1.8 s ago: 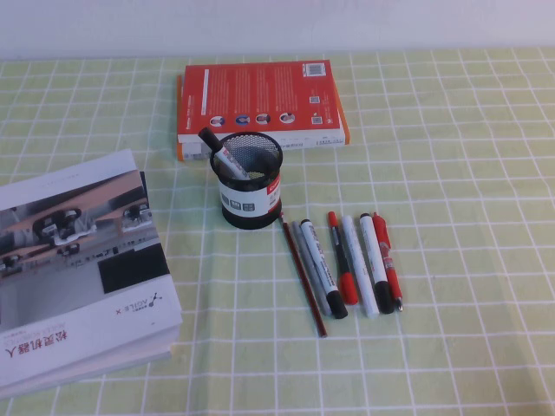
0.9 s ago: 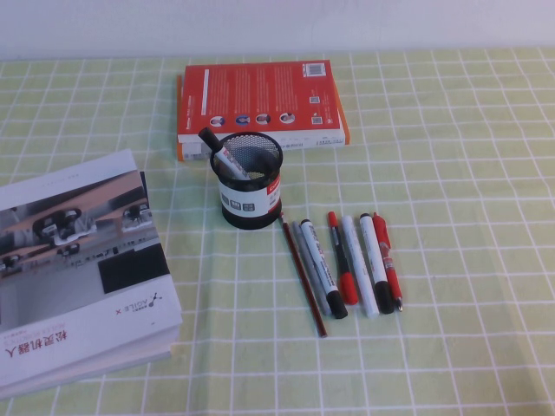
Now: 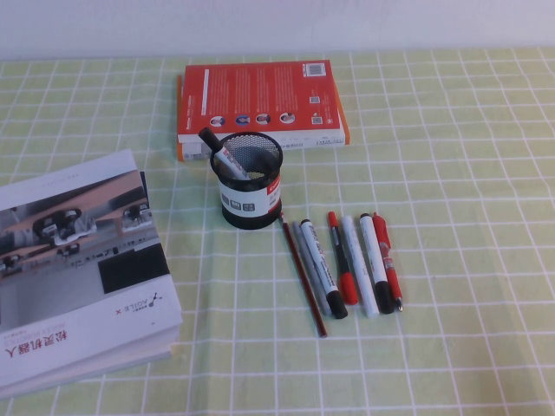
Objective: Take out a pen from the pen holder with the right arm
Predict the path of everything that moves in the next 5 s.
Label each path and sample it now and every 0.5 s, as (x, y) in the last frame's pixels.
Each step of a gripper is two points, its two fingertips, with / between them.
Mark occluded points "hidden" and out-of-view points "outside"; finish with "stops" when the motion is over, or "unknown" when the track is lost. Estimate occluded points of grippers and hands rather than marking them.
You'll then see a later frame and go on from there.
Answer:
black robot gripper: outside outside outside (390, 211)/(388, 198) (268, 189)/(272, 175) (220, 175)/(237, 149) (200, 166)/(228, 134) (198, 161)/(222, 134) (202, 156)/(219, 137) (205, 151)/(215, 140) (202, 140)/(213, 129)

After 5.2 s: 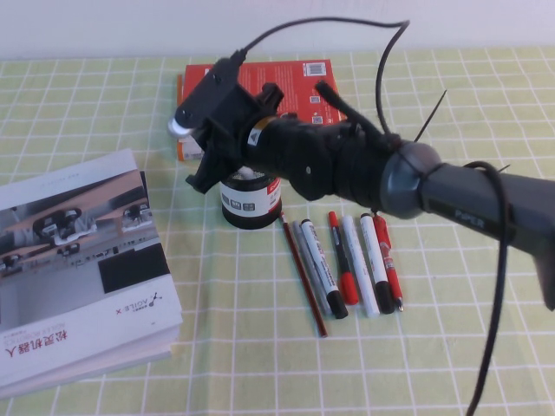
white marker with black cap: (233, 158) (236, 80) (317, 124) (392, 204) (393, 240) (395, 248) (396, 251) (401, 254) stops
black robot gripper: (201, 135)/(212, 125) (201, 50)/(212, 40) (284, 71)/(301, 65) (369, 152)/(387, 149) (374, 196)/(390, 194) (378, 209)/(394, 206) (377, 206)/(396, 203) (379, 175)/(405, 171) outside outside outside

